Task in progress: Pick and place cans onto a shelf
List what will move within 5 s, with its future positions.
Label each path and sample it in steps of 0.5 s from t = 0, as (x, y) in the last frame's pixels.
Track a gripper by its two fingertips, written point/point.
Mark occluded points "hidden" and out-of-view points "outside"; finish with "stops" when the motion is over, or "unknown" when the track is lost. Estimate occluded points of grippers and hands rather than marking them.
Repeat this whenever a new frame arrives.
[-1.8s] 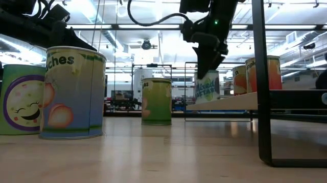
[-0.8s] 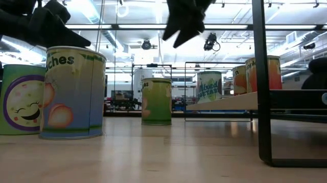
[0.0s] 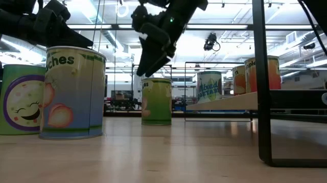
green oranges can: (156, 102) (161, 95) (165, 87) (187, 62) (206, 60) (218, 69) (227, 76) stops
robot's left gripper: (97, 54)/(94, 45) (97, 54)/(94, 46) (98, 57)/(95, 50) (98, 57)/(95, 50) (98, 57)/(95, 50) (98, 57)/(95, 50) (98, 57)/(95, 50) (98, 57)/(95, 50) (101, 46)/(94, 36) (99, 42)/(86, 20) (63, 77)/(51, 71)
robot's right gripper: (138, 74)/(147, 76) (151, 95)/(156, 93) (156, 86)/(160, 87) (179, 59)/(180, 64) (193, 54)/(195, 57) (209, 67)/(214, 70) (212, 69)/(216, 68) (200, 59)/(206, 58) (145, 28)/(153, 40) (146, 51)/(152, 56) (147, 53)/(151, 56)

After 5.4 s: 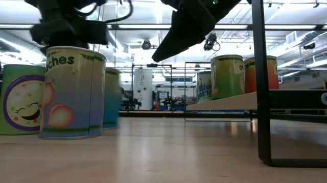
blue cherries can: (100, 98) (150, 98) (152, 98) (154, 98) (159, 99) (174, 85) (208, 51) (266, 55) (290, 45) (291, 61) (286, 71)
robot's left gripper: (92, 91)/(82, 87) (129, 87)/(124, 85) (131, 87)/(125, 86) (136, 90)/(131, 89) (142, 89)/(140, 89) (137, 82)/(132, 80) (133, 70)/(125, 61) (134, 65)/(125, 55) (135, 66)/(130, 57) stops
robot's right gripper: (153, 59)/(155, 60) (162, 67)/(163, 70) (160, 49)/(157, 56) (174, 73)/(169, 73) (157, 82)/(155, 83) (157, 72)/(156, 76) (191, 13)/(183, 30) (259, 34)/(242, 50) (281, 25)/(267, 37) (285, 40)/(275, 48) (279, 59)/(275, 64)

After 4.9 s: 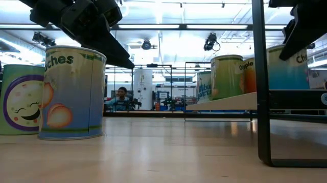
robot's left gripper: (135, 67)/(130, 58) (134, 67)/(130, 58) (134, 67)/(129, 58) (134, 67)/(128, 58) (133, 48)/(123, 34) (125, 46)/(113, 32) (113, 42)/(98, 29) (43, 54)/(5, 32) (69, 56)/(28, 45) (78, 68)/(36, 57) (81, 75)/(40, 65)
robot's right gripper: (279, 59)/(275, 64) (281, 43)/(275, 54) (274, 29)/(270, 41) (273, 24)/(269, 38) (266, 10)/(261, 31) (274, 40)/(264, 47) (268, 44)/(260, 45) (251, 35)/(246, 39) (246, 30)/(242, 35) (245, 29)/(240, 34) (244, 28)/(240, 34)

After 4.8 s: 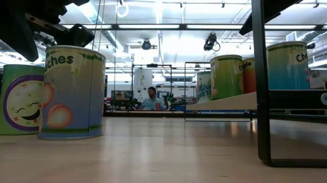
purple peaches can: (73, 93) (76, 93) (83, 93) (91, 93) (99, 93) (99, 93) (99, 92) (137, 79) (199, 58) (228, 63) (233, 66)
robot's left gripper: (80, 71)/(37, 60) (89, 78)/(47, 70) (104, 75)/(65, 68) (99, 79)/(60, 73) (97, 81)/(54, 73) (101, 82)/(55, 77) (111, 92)/(61, 84) (135, 84)/(109, 75) (196, 56)/(194, 48) (226, 61)/(232, 54) (226, 57)/(233, 48)
robot's right gripper: (244, 28)/(240, 34) (243, 27)/(239, 33) (242, 25)/(238, 32) (242, 25)/(238, 32) (242, 25)/(238, 32) (242, 25)/(238, 32) (242, 24)/(238, 32) (240, 20)/(236, 28) outside/(238, 0) outside outside

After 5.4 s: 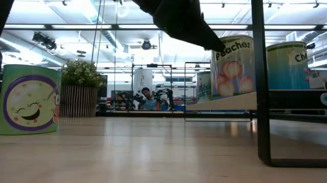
purple peaches can: (234, 67) (239, 70) stops
green smiling cookie can: (30, 100) (30, 100) (30, 100) (30, 100) (30, 100) (32, 100) (49, 96) (100, 71) (183, 32) (222, 49) (227, 47)
robot's left gripper: (221, 46)/(224, 48) (217, 40)/(224, 47) (188, 37)/(173, 29) (97, 25)/outside (36, 67)/outside (42, 98)/(7, 85) (59, 117)/(32, 117) (115, 81)/(106, 67) (199, 54)/(202, 37) (231, 73)/(235, 63) (240, 65)/(248, 49)

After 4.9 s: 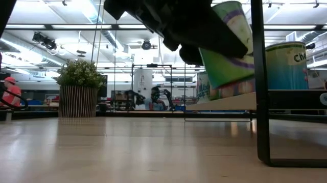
green smiling cookie can: (227, 46) (225, 52) (224, 58) (223, 59) (231, 59) (236, 59) (246, 57) (250, 57) (253, 57) (259, 57) (261, 57)
robot's left gripper: (239, 67)/(246, 52) (240, 74)/(249, 59) (241, 73)/(251, 57) (254, 56)/(268, 33) (263, 58)/(285, 40) (273, 38)/(303, 8) (280, 42)/(317, 14) (275, 26)/outside (240, 13)/(251, 1) (239, 22)/(248, 20) (245, 25)/(257, 23)

